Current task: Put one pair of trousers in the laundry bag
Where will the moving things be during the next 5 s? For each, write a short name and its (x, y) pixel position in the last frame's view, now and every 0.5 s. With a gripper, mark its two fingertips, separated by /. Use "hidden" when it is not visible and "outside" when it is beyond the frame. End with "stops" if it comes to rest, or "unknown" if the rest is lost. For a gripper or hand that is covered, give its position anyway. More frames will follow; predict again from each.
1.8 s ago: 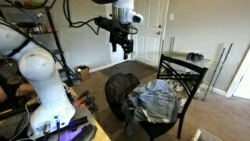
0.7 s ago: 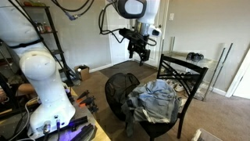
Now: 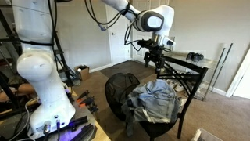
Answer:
gripper: (156, 73)/(147, 68) (166, 73)/(156, 69) (164, 71)/(154, 65) (164, 72)/(155, 66) (165, 80)/(157, 75) (166, 86)/(159, 81) (167, 86)/(160, 82) (167, 87)/(160, 82) (163, 93)/(158, 88) (162, 97)/(157, 92) (163, 99)/(158, 93)

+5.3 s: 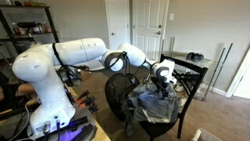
light blue jeans: (156, 101) (156, 101) (156, 101) (157, 101) (159, 101) (162, 96) (164, 92) (165, 91) (165, 90) (162, 89) (156, 83)
gripper: (163, 99)/(158, 93) (161, 100)/(158, 95) (160, 98)/(158, 96) (160, 98)/(159, 97) (163, 94)/(162, 93) (167, 87)/(166, 86) (169, 80)/(168, 79) (170, 77)/(168, 77) (170, 77)/(168, 77) (167, 75)/(166, 74) (157, 66)/(156, 66)

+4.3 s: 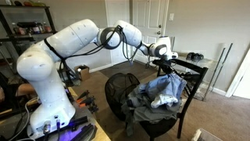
light blue jeans: (164, 90) (158, 85) (151, 79) (146, 77) (142, 78) (140, 78) (140, 79) (139, 80) (138, 82) stops
gripper: (169, 77)/(168, 77) (161, 69)/(160, 69) (151, 62)/(150, 62) (140, 58)/(139, 58) (131, 59)/(130, 60) (130, 62)/(129, 62) (129, 62)/(128, 62) (127, 66)/(126, 66) (119, 72)/(118, 72) (116, 75)/(115, 75) (120, 73)/(119, 73)

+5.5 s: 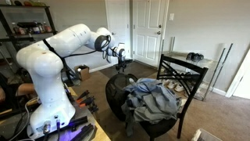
gripper: (123, 72)/(119, 73) (125, 72)/(119, 73) (129, 77)/(122, 78) (131, 81)/(124, 80) (134, 81)/(128, 78) (137, 85)/(133, 80) (138, 84)/(134, 79) (139, 84)/(136, 78) (146, 85)/(145, 79) (147, 86)/(149, 80) (147, 89)/(149, 84)

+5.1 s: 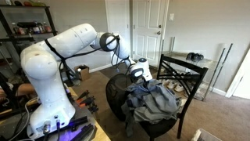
light blue jeans: (148, 89) (148, 89) (147, 87) (143, 84) (139, 83) (136, 83) (134, 84) (133, 84) stops
gripper: (147, 88)/(148, 84) (147, 85)/(148, 83) (146, 80)/(146, 79) (131, 71)/(131, 71) (124, 75)/(124, 75) (119, 72)/(119, 72) (116, 68)/(116, 68) (120, 69)/(118, 67) (130, 77)/(129, 72) (138, 83)/(138, 78) (136, 83)/(136, 78)

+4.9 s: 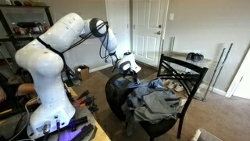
light blue jeans: (132, 86) (131, 85) (131, 85) (132, 86) (132, 86) (130, 85) (127, 85) (126, 91) (125, 95) stops
gripper: (137, 84)/(137, 78) (132, 82)/(132, 77) (135, 84)/(135, 78) (138, 84)/(138, 79) (138, 82)/(138, 80) (134, 75)/(134, 75) (124, 70)/(124, 70) (122, 74)/(121, 72) (130, 78)/(128, 74) (142, 84)/(141, 78) (147, 83)/(147, 77)

